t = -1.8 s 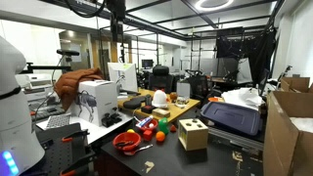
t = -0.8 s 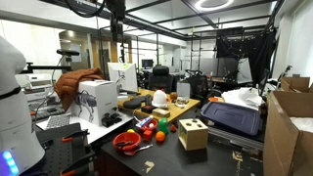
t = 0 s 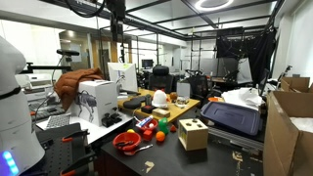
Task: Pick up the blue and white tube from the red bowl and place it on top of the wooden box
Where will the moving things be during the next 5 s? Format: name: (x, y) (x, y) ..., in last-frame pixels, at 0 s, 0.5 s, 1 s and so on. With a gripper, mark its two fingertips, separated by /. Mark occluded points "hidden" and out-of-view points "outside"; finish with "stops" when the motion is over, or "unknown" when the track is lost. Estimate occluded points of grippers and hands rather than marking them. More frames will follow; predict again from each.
gripper: (121, 35)/(116, 41) (121, 35)/(116, 41) (121, 35)/(116, 42) (127, 48)/(121, 51) (138, 66)/(131, 66) (144, 84)/(138, 81) (143, 87)/(136, 85) (140, 92)/(134, 89) (141, 97)/(133, 95) (145, 105)/(137, 103) (148, 115)/(140, 112)

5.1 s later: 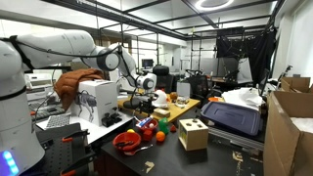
blue and white tube: (144, 122) (144, 122) (144, 122) (144, 122) (144, 122) (145, 122) (145, 118) (151, 108) (159, 109) (167, 113) (172, 118)
gripper: (148, 117)/(141, 113) (154, 118)/(146, 115) (153, 120)/(146, 117) (153, 120)/(145, 117) (151, 120)/(145, 117) (148, 120)/(147, 119) (149, 116)/(149, 116) (156, 105)/(155, 105) (163, 105)/(162, 105) (172, 111)/(172, 111) (176, 119)/(176, 119)

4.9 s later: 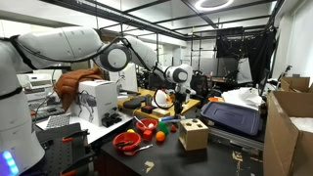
blue and white tube: (172, 118) (175, 115) (178, 110) (182, 110) (188, 110) (188, 110) (187, 111) (189, 119) stops
gripper: (176, 119)/(176, 118) (178, 115)/(178, 115) (181, 109)/(181, 109) (185, 110)/(185, 109) (192, 111)/(192, 111) (191, 111)/(191, 110) (190, 110)/(190, 110) (191, 111)/(192, 110) (191, 109)/(193, 105) (186, 102)/(184, 98) (183, 97)/(178, 93)

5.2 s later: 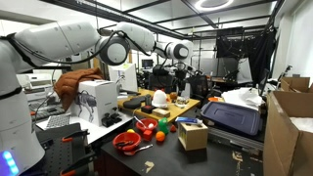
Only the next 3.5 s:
gripper: (179, 96)/(173, 92) (169, 96)/(163, 93) (163, 97)/(158, 94) (158, 97)/(153, 93) (157, 95)/(153, 92) (148, 94)/(144, 91) (133, 94)/(130, 90) (116, 95)/(111, 91)

